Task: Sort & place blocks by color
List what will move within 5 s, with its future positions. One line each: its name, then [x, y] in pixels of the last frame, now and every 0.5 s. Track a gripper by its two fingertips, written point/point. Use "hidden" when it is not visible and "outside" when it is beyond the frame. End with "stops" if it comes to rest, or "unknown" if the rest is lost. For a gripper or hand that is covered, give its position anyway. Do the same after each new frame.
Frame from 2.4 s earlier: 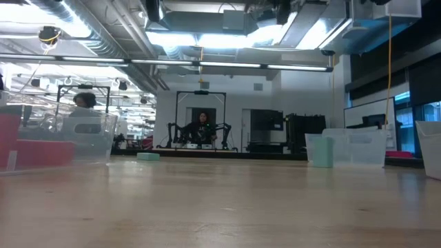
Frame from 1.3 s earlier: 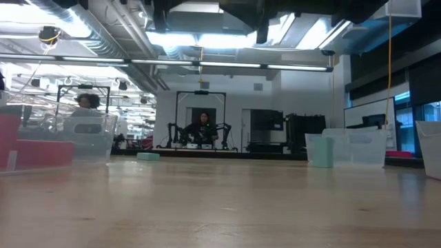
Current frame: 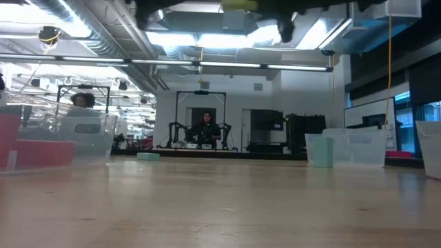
yellow block: [240, 3] [278, 3] [279, 1] [325, 8] hidden hidden hidden hidden hidden hidden hidden
robot's right gripper: [245, 1]/[245, 7] [283, 2]/[283, 8] outside/[283, 6] [325, 5]/[323, 13] outside outside outside outside outside outside/[300, 32] outside

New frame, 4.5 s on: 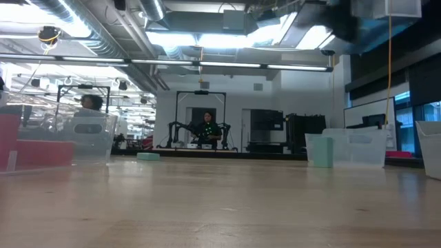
mint green block: [322, 152] [322, 152] [322, 152] [322, 152] [322, 152] [321, 147] [319, 142] [317, 137] hidden hidden hidden
robot's right gripper: outside/[300, 32] outside outside [293, 96]/[307, 107] [308, 135]/[324, 133] [315, 147]/[329, 143] [317, 148]/[326, 145] [315, 132]/[321, 132] [243, 28]/[246, 43] outside outside

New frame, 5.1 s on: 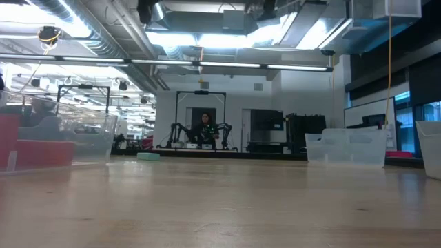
robot's right gripper: outside outside outside outside outside outside outside outside/[268, 13] outside/[262, 6] outside outside

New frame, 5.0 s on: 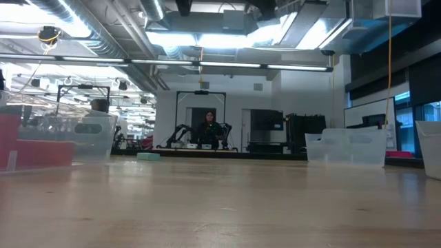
mint green block: hidden hidden hidden hidden hidden [328, 103] [325, 114] [321, 131] [316, 149] stops
robot's right gripper: outside outside outside outside outside [304, 65]/[309, 66] [326, 127]/[333, 127] [314, 146]/[321, 146] [313, 148]/[324, 148] [313, 130]/[329, 131] [294, 21]/[293, 47]

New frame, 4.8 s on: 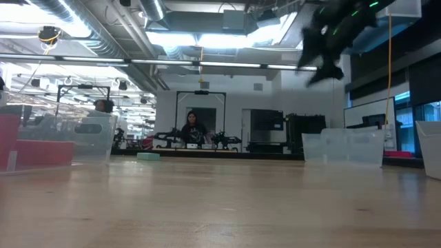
robot's left gripper: outside outside outside [169, 0]/outside [150, 107]/[141, 108] [154, 142]/[140, 144] [157, 143]/[144, 145] [158, 143]/[144, 145] [156, 148]/[142, 150] [159, 156]/[145, 157] [150, 156]/[139, 157]
robot's right gripper: [297, 78]/[308, 90] outside outside outside outside outside outside/[287, 0] stops

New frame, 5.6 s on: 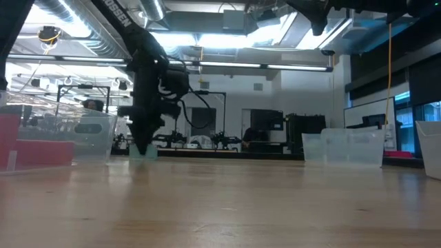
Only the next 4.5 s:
mint green block: [143, 152] [187, 66] hidden hidden hidden hidden [230, 1] [232, 1] stops
robot's left gripper: [144, 154]/[143, 154] [197, 78]/[198, 77] outside outside outside outside outside outside outside [235, 3]/outside
robot's right gripper: outside/[286, 2] outside/[286, 8] outside/[276, 12] outside/[273, 11] outside/[271, 8] outside/[262, 11] outside/[232, 13] outside/[233, 8] outside/[234, 5] outside/[238, 5]

